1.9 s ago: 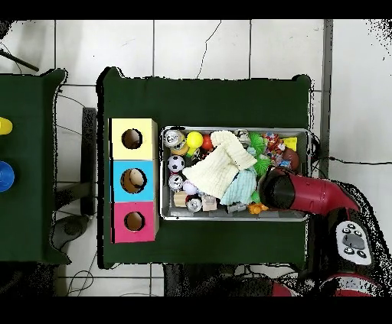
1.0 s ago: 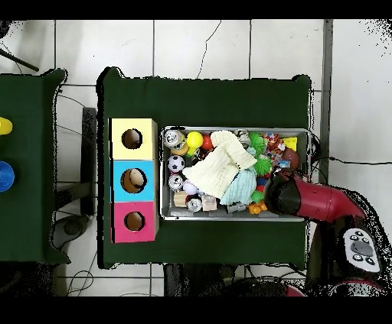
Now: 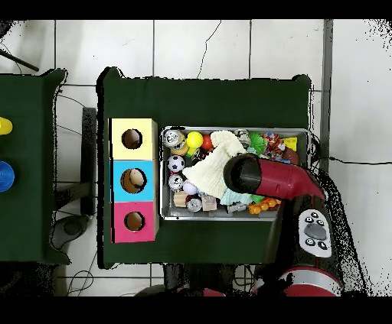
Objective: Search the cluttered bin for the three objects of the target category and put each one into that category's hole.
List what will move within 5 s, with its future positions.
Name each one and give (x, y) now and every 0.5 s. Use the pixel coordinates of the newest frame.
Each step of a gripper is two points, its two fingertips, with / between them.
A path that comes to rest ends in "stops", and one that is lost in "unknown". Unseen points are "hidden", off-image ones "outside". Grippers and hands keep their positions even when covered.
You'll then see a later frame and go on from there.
colorful patterned cloth: (282, 171) (282, 171) (282, 171) (282, 171) (282, 171) (282, 171) (282, 171) (282, 171) (282, 171) (281, 169) (275, 164)
gripper: (254, 160)/(254, 160) (277, 165)/(283, 168) (282, 166)/(293, 172) (282, 166)/(293, 171) (291, 162)/(302, 168) (307, 162)/(317, 169) (297, 163)/(308, 169) (292, 161)/(303, 167) (291, 162)/(302, 167) (287, 158)/(299, 163) (273, 160)/(284, 164)

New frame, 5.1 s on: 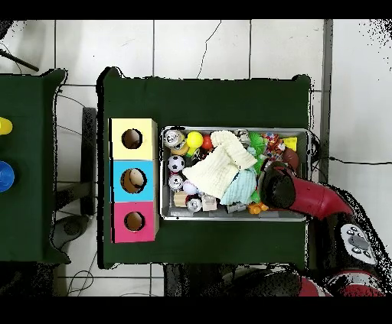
gripper: (273, 160)/(284, 164) (272, 163)/(283, 167) (276, 166)/(287, 170) (277, 169)/(288, 174) (271, 172)/(282, 177) (263, 182)/(274, 186) (262, 192)/(273, 196) (271, 195)/(282, 200) (282, 200)/(293, 206) (282, 188)/(294, 194) (281, 180)/(292, 186)

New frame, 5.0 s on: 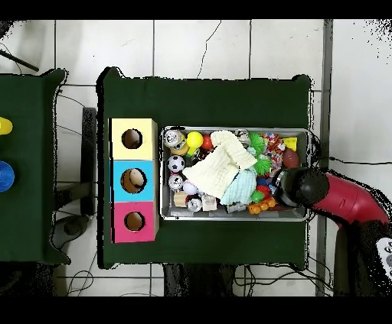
colorful patterned cloth: (274, 162) (274, 162) (274, 162) (274, 162) (274, 162) (274, 162) (274, 162) (274, 162) (274, 166) (273, 179) (272, 186)
gripper: (280, 180)/(292, 185) (274, 173)/(285, 178) (272, 170)/(283, 175) (274, 169)/(284, 174) (276, 164)/(286, 169) (273, 165)/(283, 170) (270, 163)/(281, 168) (276, 165)/(276, 165) (275, 165)/(275, 165) (279, 171)/(279, 171) (285, 169)/(285, 169)

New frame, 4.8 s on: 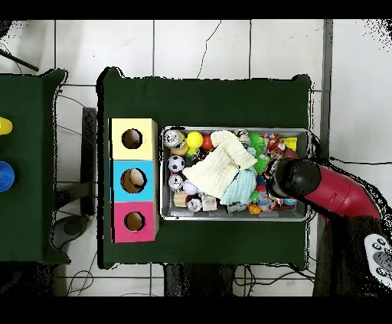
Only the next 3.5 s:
colorful patterned cloth: (271, 190) (274, 182) (274, 178) (275, 169) (275, 148) (265, 131) (251, 124) (243, 120)
gripper: (282, 172)/(282, 172) (288, 161)/(288, 161) (277, 155)/(277, 155) (279, 141)/(279, 141) (279, 120)/(279, 120) (269, 105)/(269, 105) (258, 98)/(258, 98) (240, 96)/(240, 96)

